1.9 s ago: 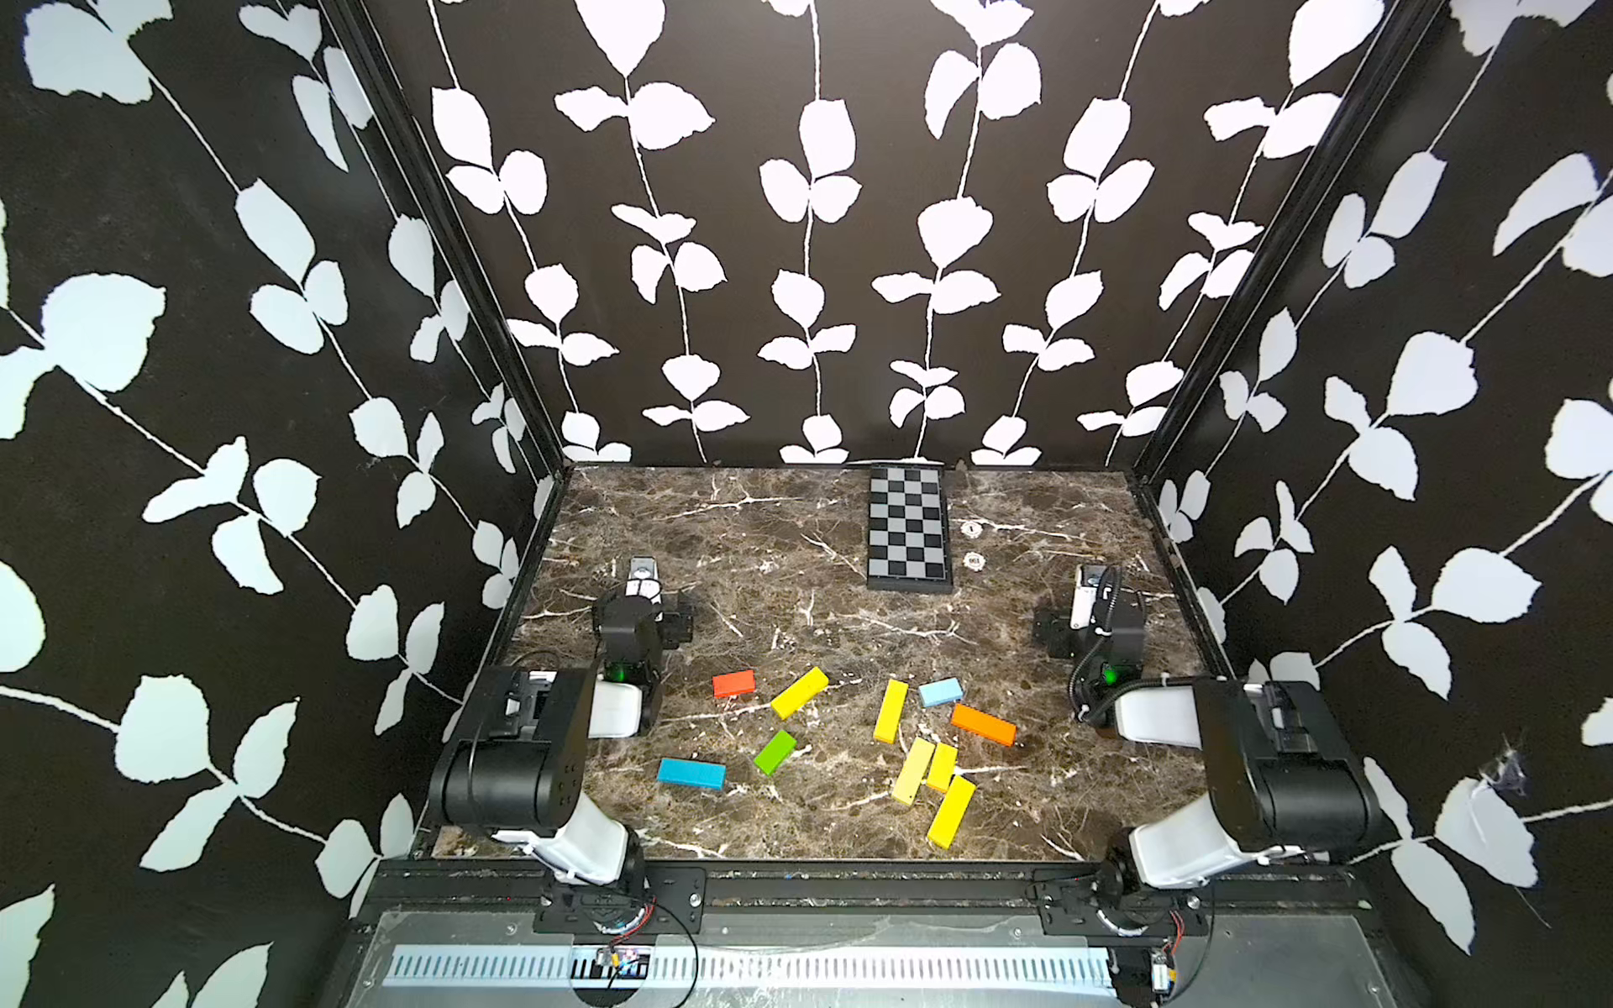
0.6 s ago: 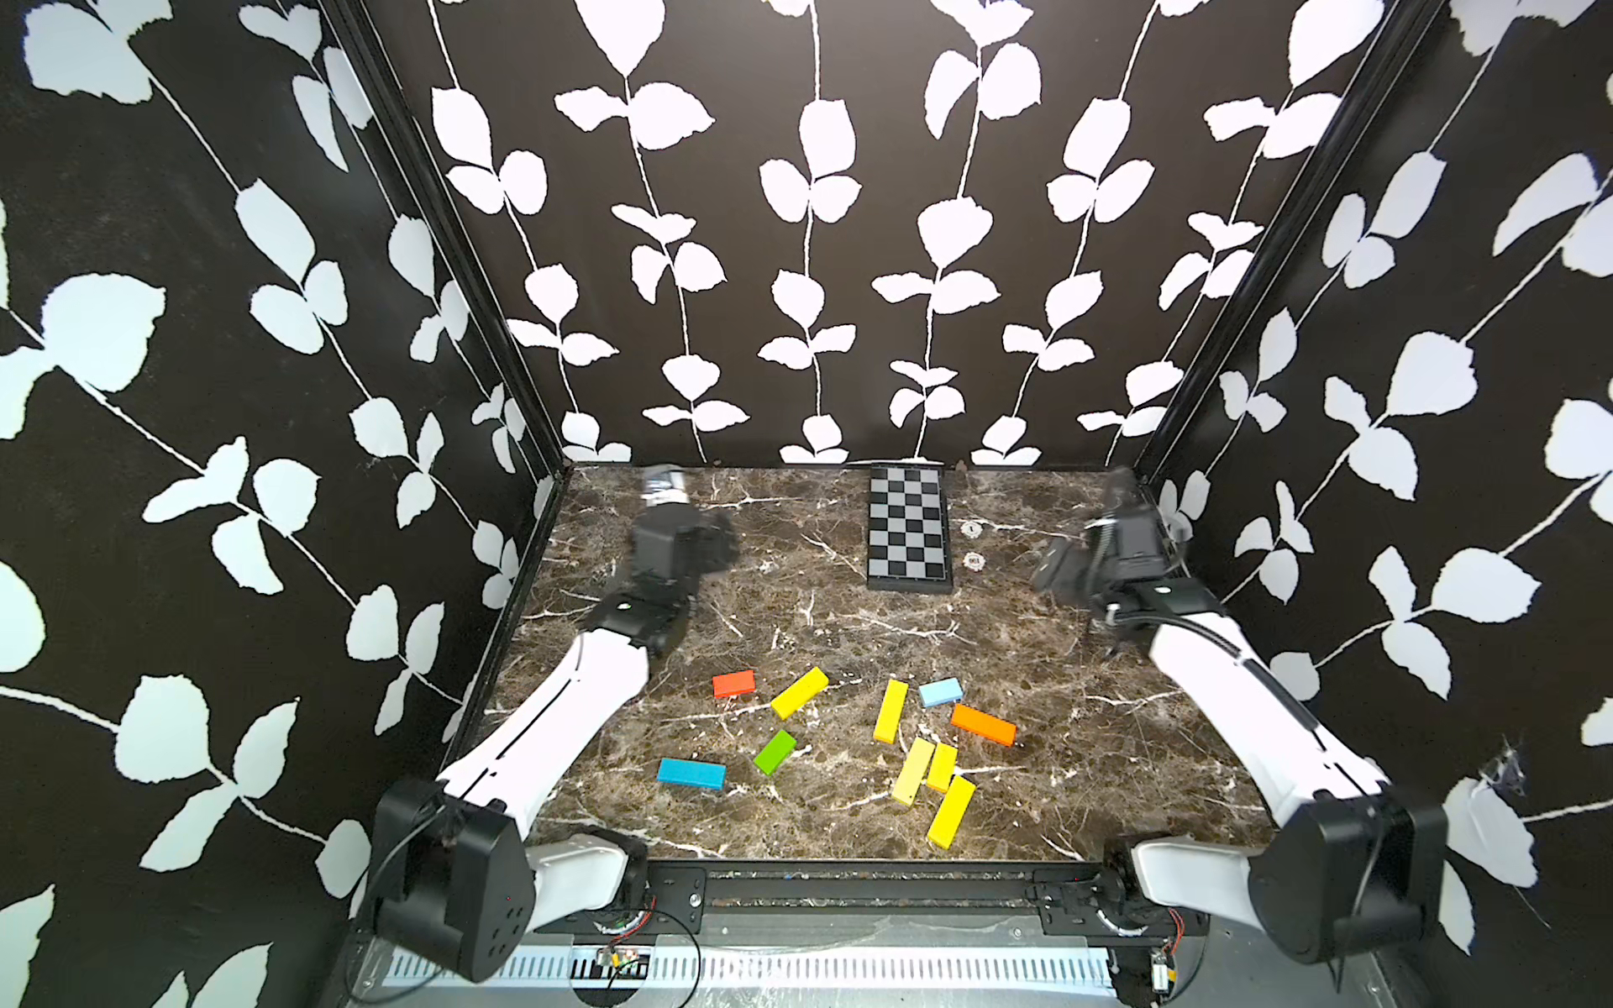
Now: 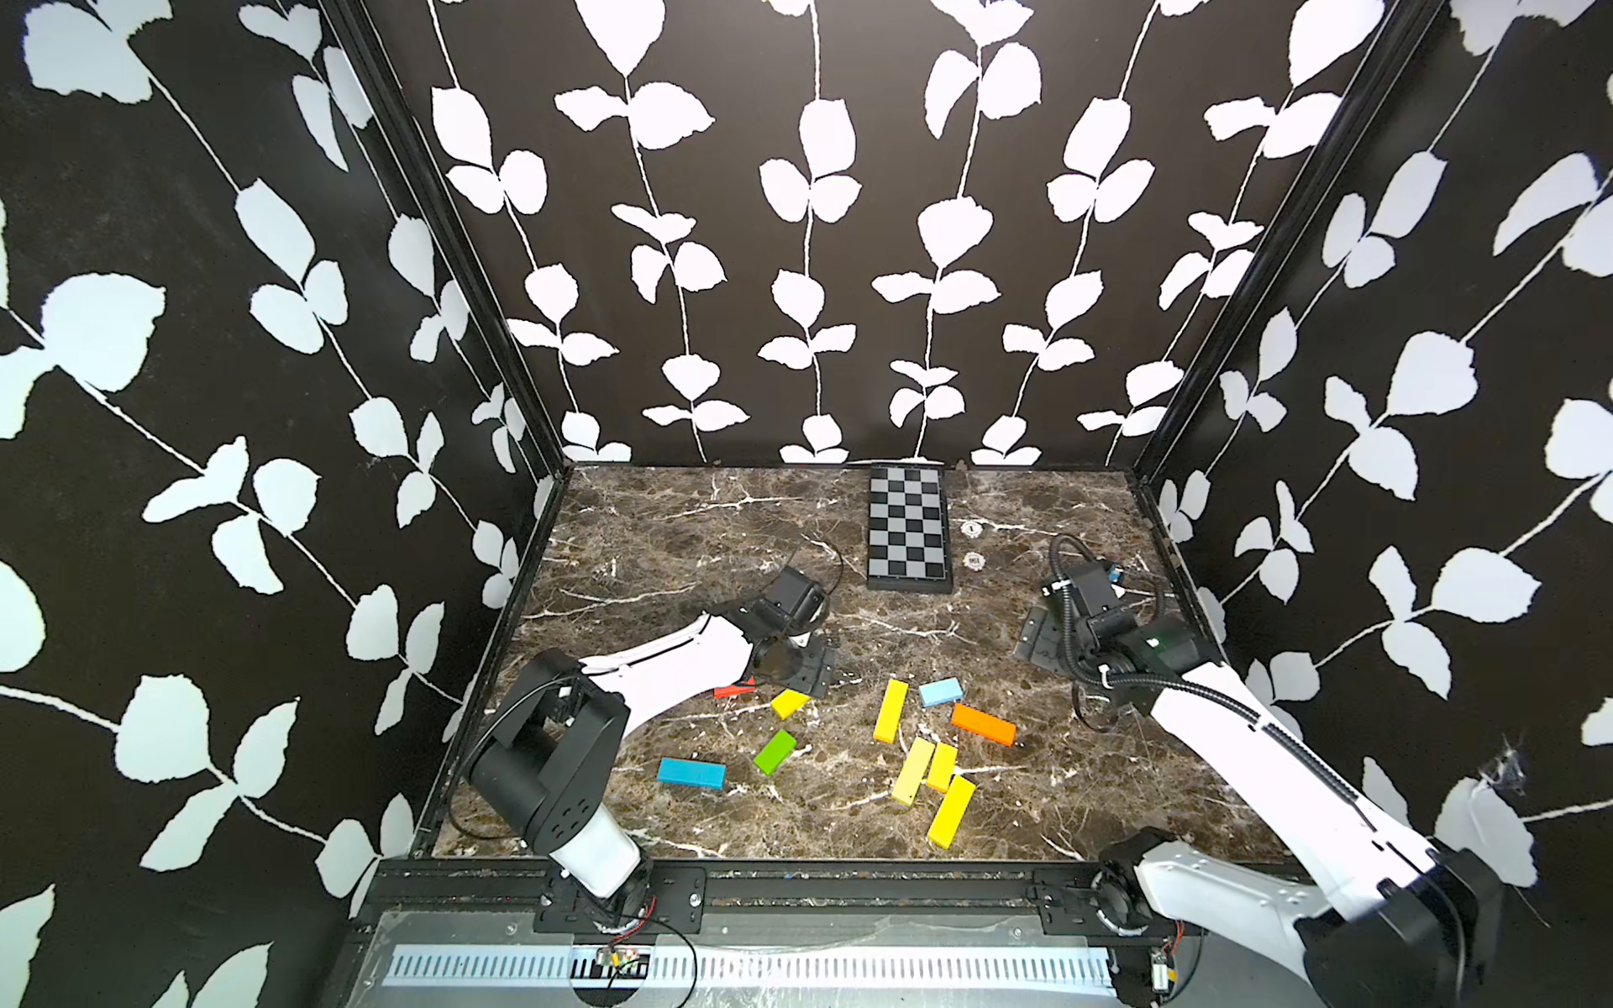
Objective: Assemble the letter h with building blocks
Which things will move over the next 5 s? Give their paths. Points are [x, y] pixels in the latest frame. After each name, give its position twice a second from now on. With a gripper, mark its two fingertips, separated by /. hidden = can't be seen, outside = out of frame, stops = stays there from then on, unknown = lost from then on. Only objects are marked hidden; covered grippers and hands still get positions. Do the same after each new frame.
robot's left gripper: [778, 663]/[829, 680] [782, 691]/[818, 706] [782, 691]/[810, 701] [791, 689]/[799, 692] [825, 674]/[832, 675] [774, 668]/[812, 673] [758, 650]/[801, 656] [762, 627]/[808, 640] [758, 630]/[802, 655] [733, 632]/[776, 650] [757, 667]/[796, 675]
robot's right gripper: [1026, 632]/[1084, 660] [1027, 646]/[1063, 662] [1027, 654]/[1053, 666] [1030, 661]/[1047, 669] [1027, 664]/[1046, 672] [1020, 666]/[1048, 677] stops

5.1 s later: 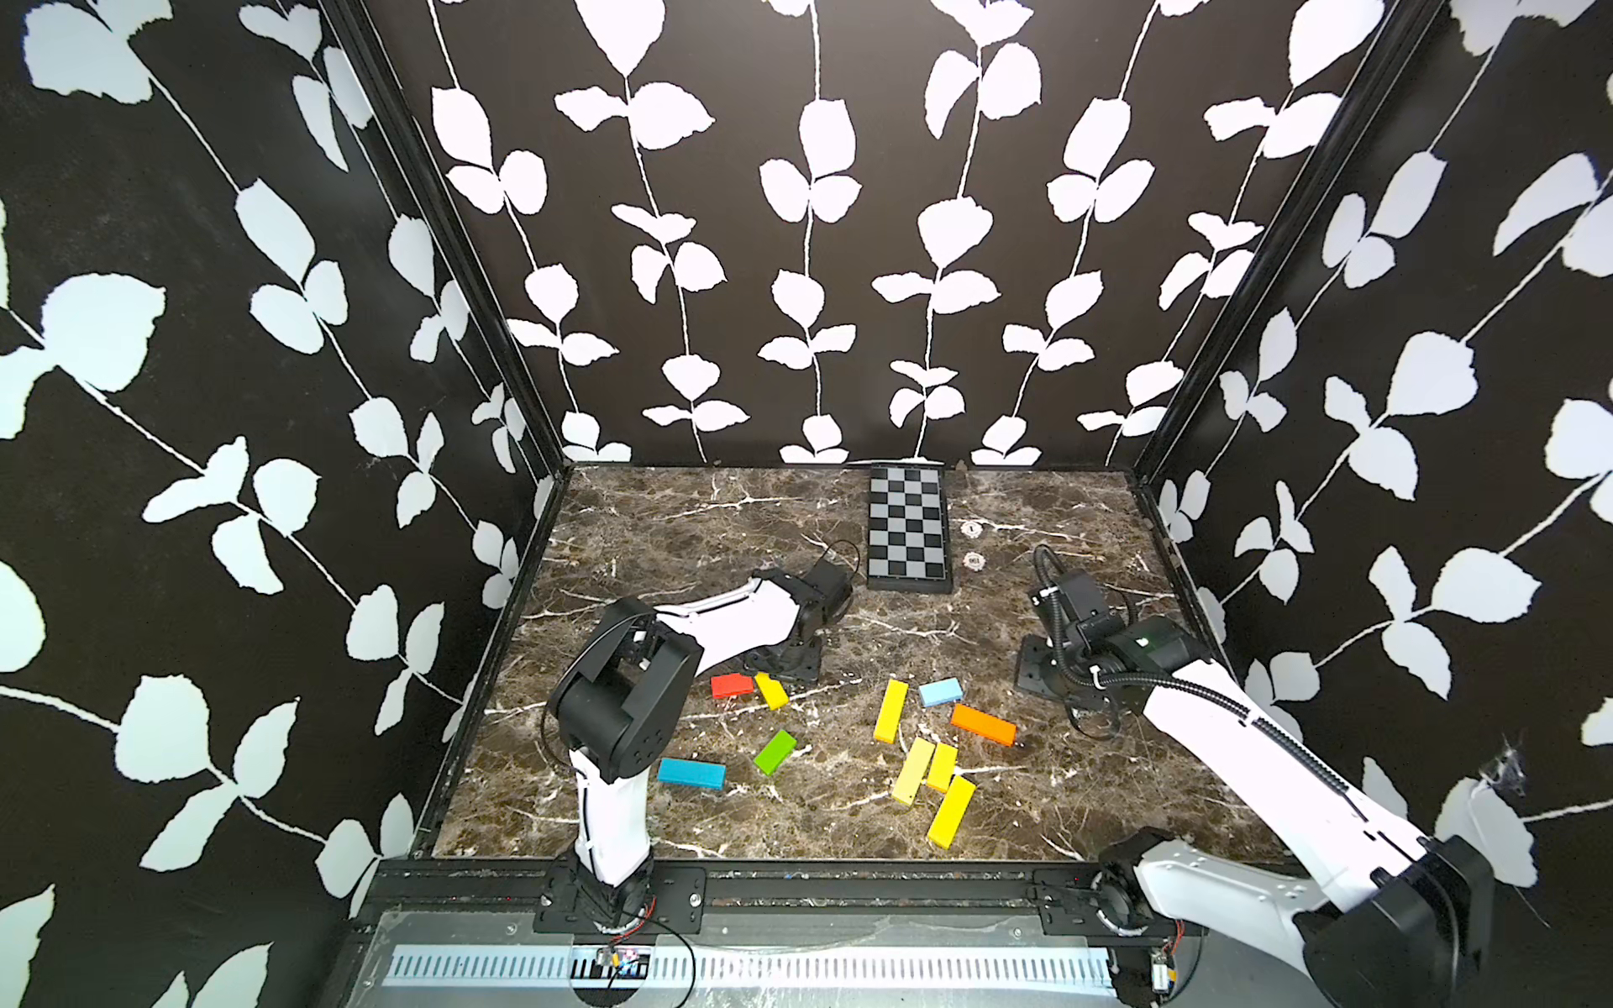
long yellow block: [769, 685] [769, 685] [784, 688] [796, 666] [808, 645] [812, 638] [812, 638] [812, 638] [812, 638] [812, 638] hidden
robot's left gripper: [757, 670]/[798, 677] [742, 671]/[784, 672] [775, 667]/[794, 666] [804, 629]/[819, 628] [798, 623]/[826, 623] [784, 622]/[822, 623] [711, 630]/[762, 627] [689, 666]/[741, 660] [691, 664]/[742, 657] [691, 663]/[741, 655] [673, 701]/[719, 682]
robot's right gripper: [1012, 670]/[1040, 681] [1008, 672]/[1035, 682] [1011, 674]/[1031, 681] [1012, 676]/[1032, 683] [1008, 674]/[1033, 682] [997, 671]/[1025, 679] [924, 686]/[967, 688] [916, 702]/[955, 695] [919, 701]/[951, 694] [892, 676]/[928, 670] [807, 693]/[842, 691]

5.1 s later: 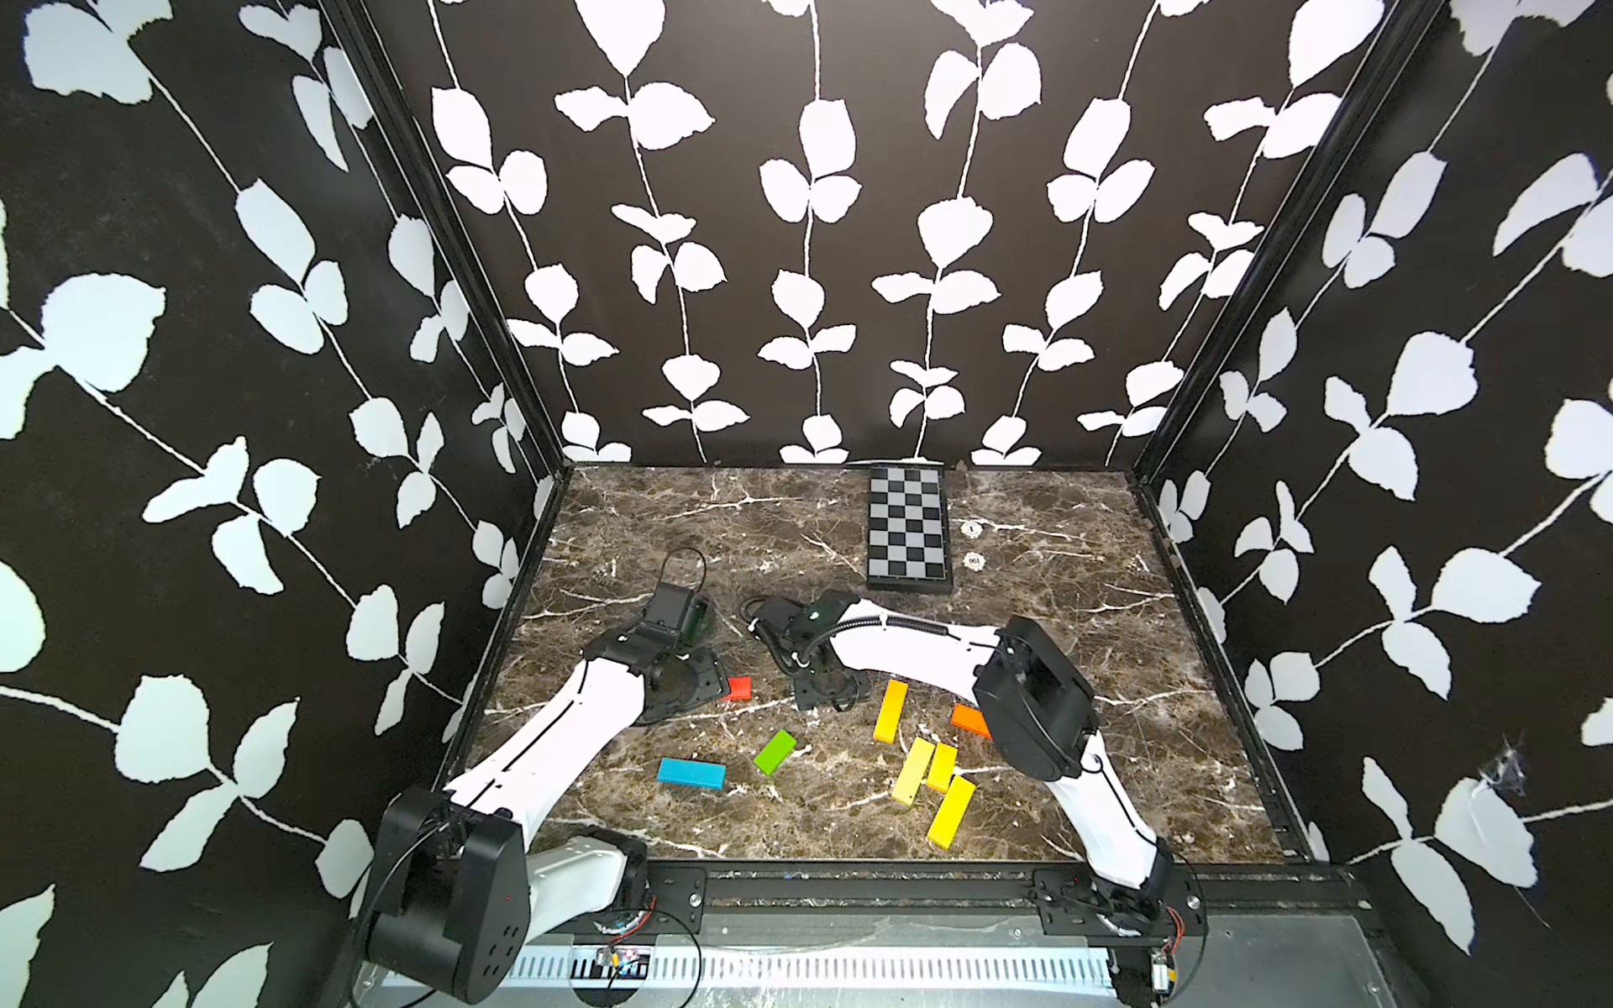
red block: [731, 688] [731, 688] [731, 688] [731, 688] [731, 688] [731, 688] hidden [728, 690] hidden hidden [863, 673]
long yellow block: [890, 711] [890, 711] [890, 711] [890, 711] [890, 711] [890, 711] [890, 711] [890, 711] [893, 712] [943, 738] [948, 736]
short yellow block: [940, 766] [940, 766] [940, 766] [940, 766] [940, 766] [940, 766] [940, 766] [940, 766] [942, 768] [973, 796] [973, 796]
robot's left gripper: [672, 702]/[718, 683] [674, 702]/[718, 684] [674, 703]/[718, 686] [679, 705]/[722, 689] [678, 706]/[723, 690] [669, 712]/[730, 691] [693, 701]/[752, 693] [711, 691]/[747, 687] [702, 690]/[740, 685] [754, 644]/[792, 643] [846, 669]/[882, 673]
robot's right gripper: [812, 698]/[847, 696] [798, 685]/[840, 686] [802, 681]/[835, 683] [798, 676]/[831, 678] [792, 676]/[833, 678] [782, 664]/[842, 662] [856, 669]/[921, 670] [867, 674]/[924, 677] [870, 713]/[903, 716] [928, 742]/[963, 747] [956, 699]/[1005, 715]

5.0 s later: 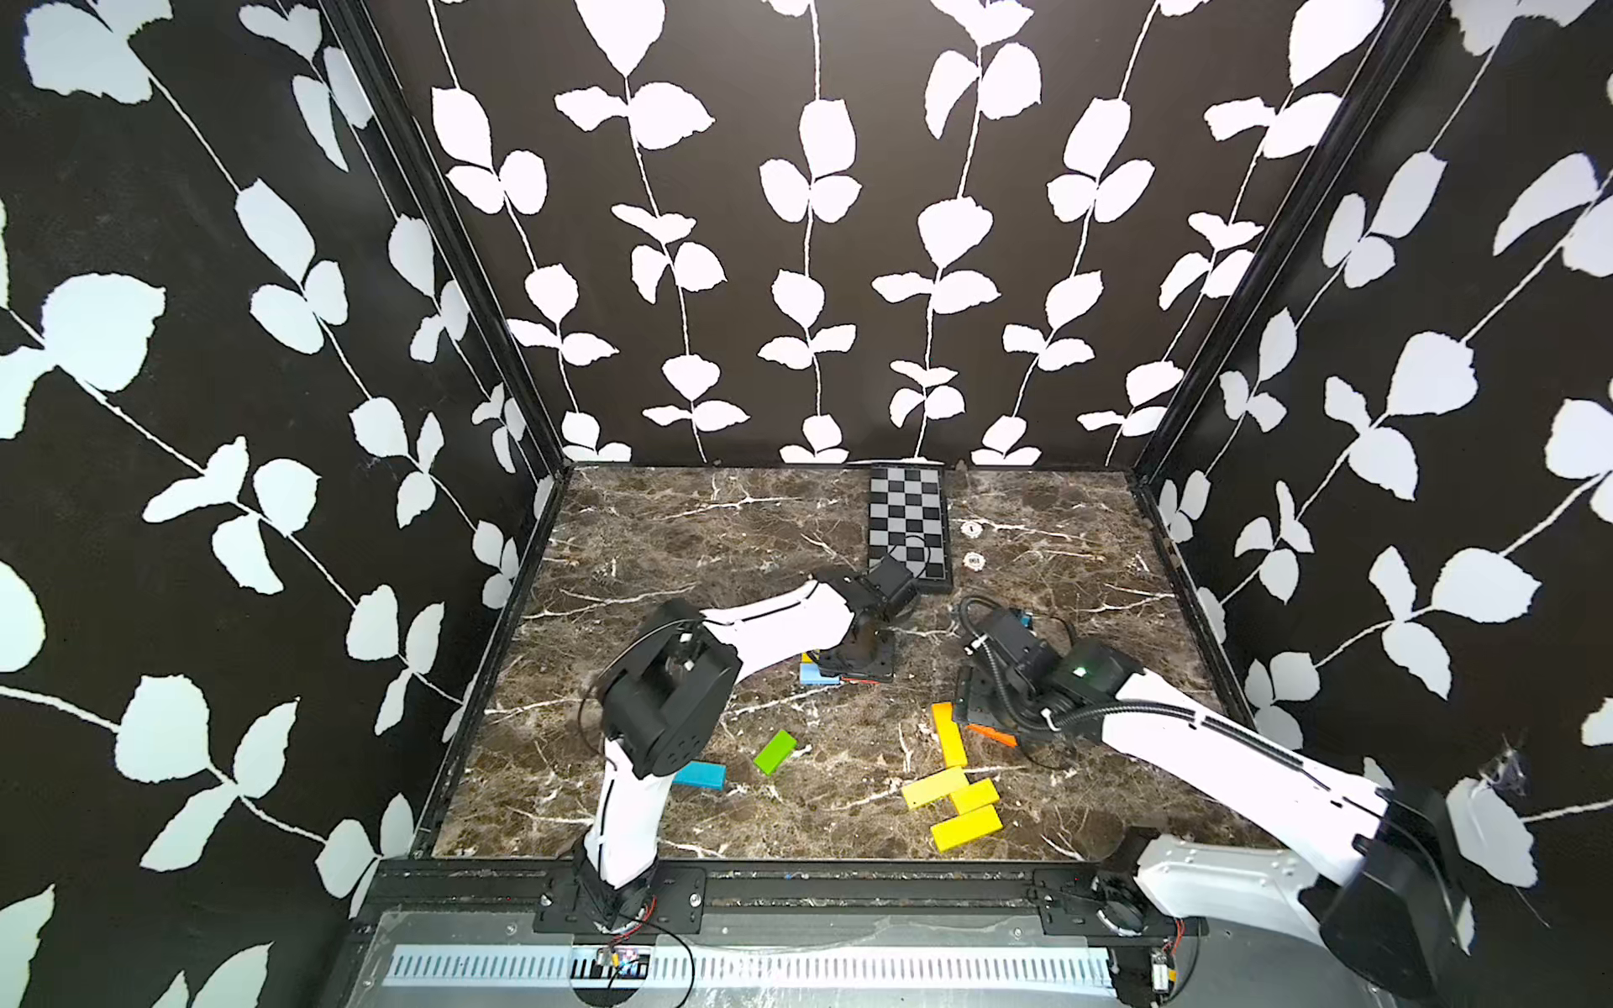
robot's left gripper: [844, 668]/[880, 672] [856, 662]/[907, 666] [704, 601]/[768, 589] [692, 658]/[742, 646] [703, 676]/[744, 666] [707, 691]/[749, 681] [713, 682]/[756, 674] [724, 682]/[767, 676] stops
robot's right gripper: [954, 700]/[1003, 716] [956, 694]/[1014, 714] [869, 663]/[923, 673] [854, 675]/[895, 681] [844, 669]/[877, 673] [839, 675]/[883, 678] [843, 661]/[893, 673] [842, 658]/[885, 674] [835, 656]/[876, 672] stops

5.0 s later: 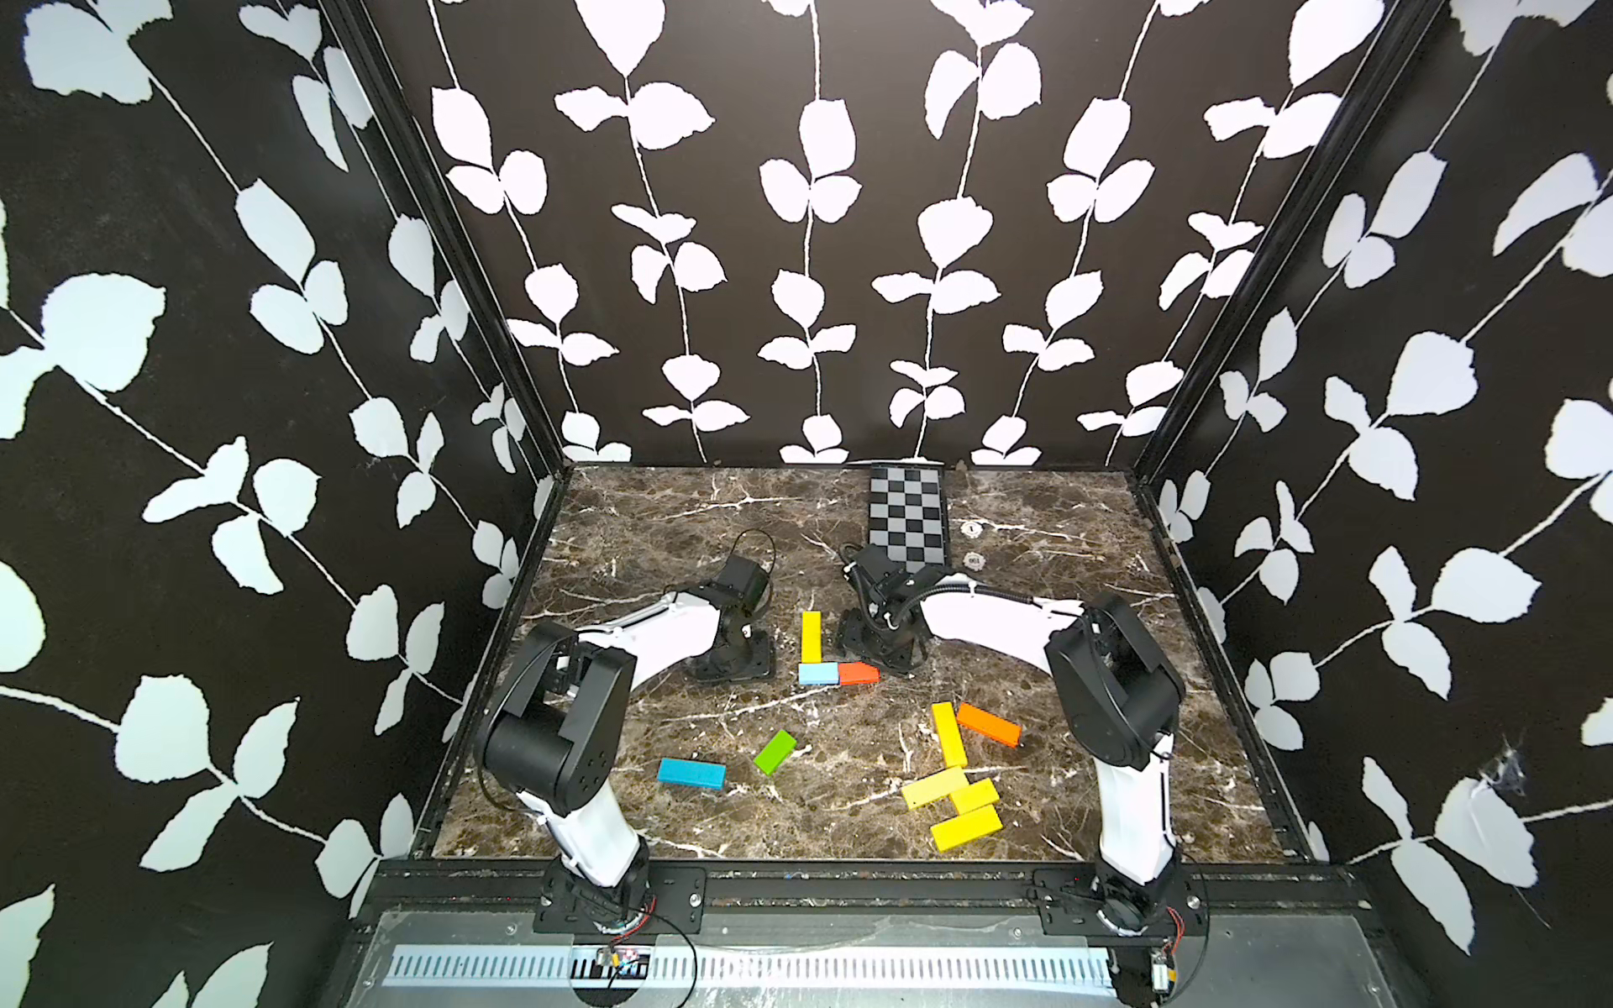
robot's left gripper: [727, 681]/[770, 676] [728, 681]/[771, 677] [731, 680]/[774, 676] [747, 671]/[791, 668] [753, 669]/[797, 667] [755, 669]/[799, 667] [755, 669]/[800, 667] [746, 670]/[792, 669] [738, 713]/[792, 730] [681, 748]/[743, 748] [663, 808]/[713, 772]
robot's right gripper: [832, 653]/[868, 670] [837, 658]/[875, 677] [832, 660]/[871, 679] [842, 650]/[886, 671] [849, 648]/[894, 669] [851, 647]/[896, 668] [855, 647]/[901, 667] [873, 657]/[920, 675] [900, 679]/[950, 690] [907, 683]/[958, 693] [907, 693]/[958, 700]

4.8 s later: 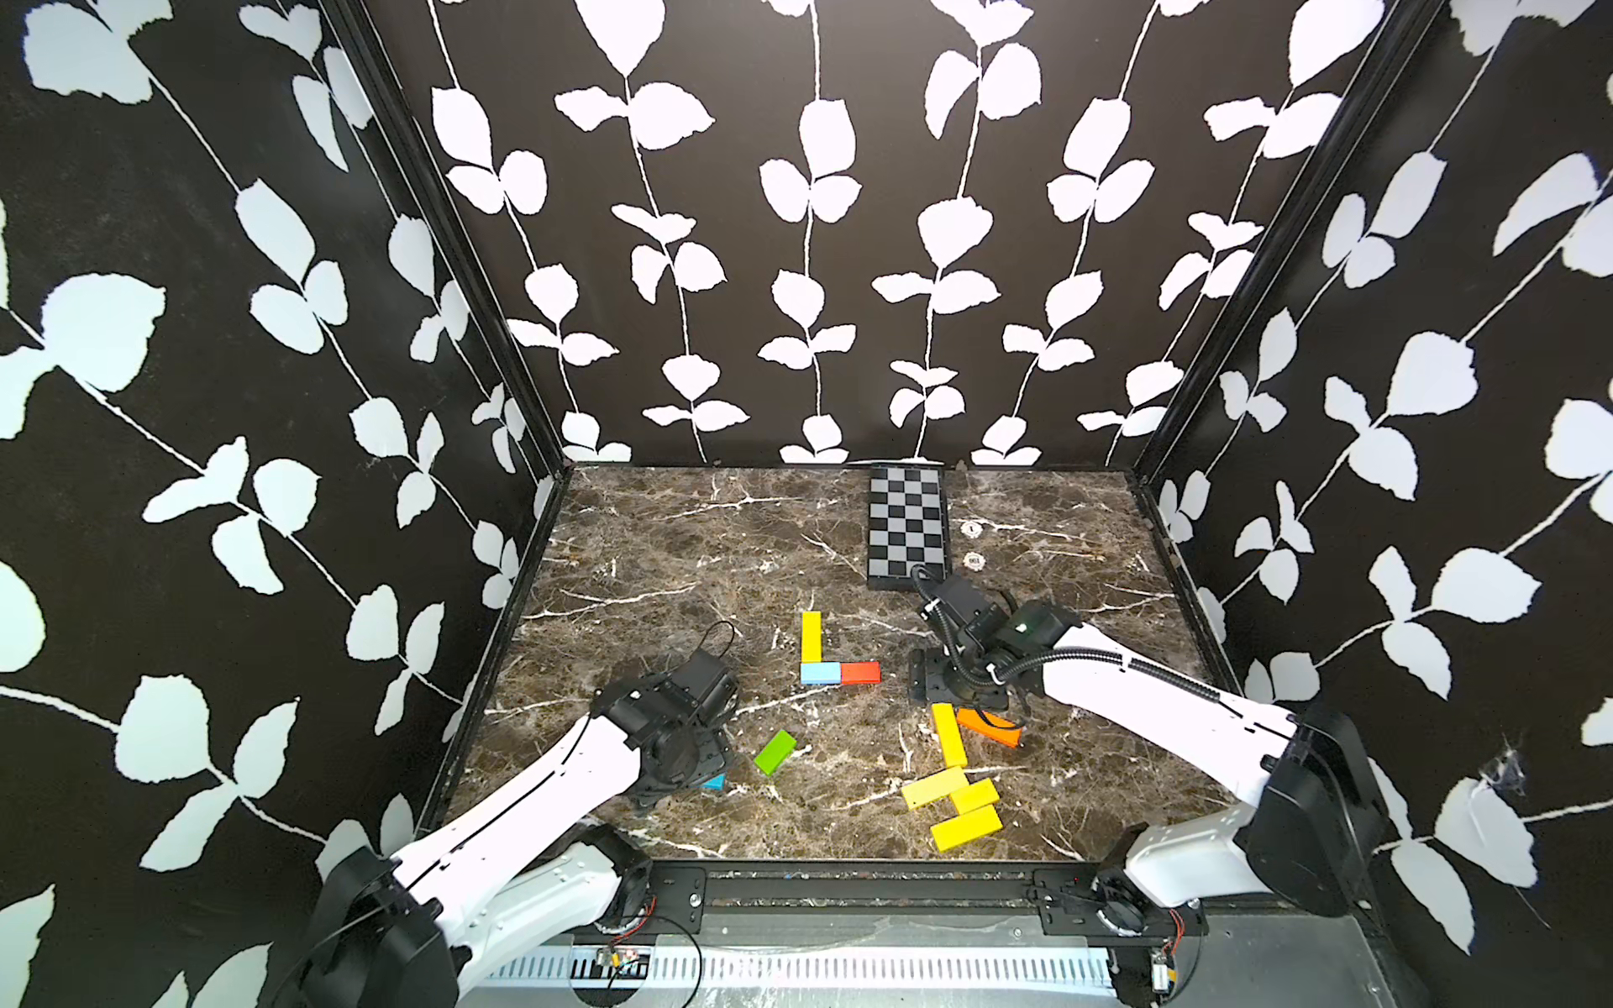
long teal block: [691, 774] [691, 774] [703, 766] [723, 717] [814, 713] [819, 736] [799, 736] [800, 733] [804, 723] stops
robot's left gripper: [658, 793]/[715, 763] [674, 791]/[720, 756] [687, 775]/[716, 752] [686, 754]/[702, 746] [805, 700]/[822, 703] [811, 728]/[827, 732] [787, 724]/[807, 730] [795, 720]/[811, 724] [790, 710]/[817, 714] stops
robot's right gripper: [906, 689]/[957, 697] [907, 695]/[958, 701] [912, 694]/[962, 700] [933, 684]/[981, 696] [947, 679]/[994, 697] stops

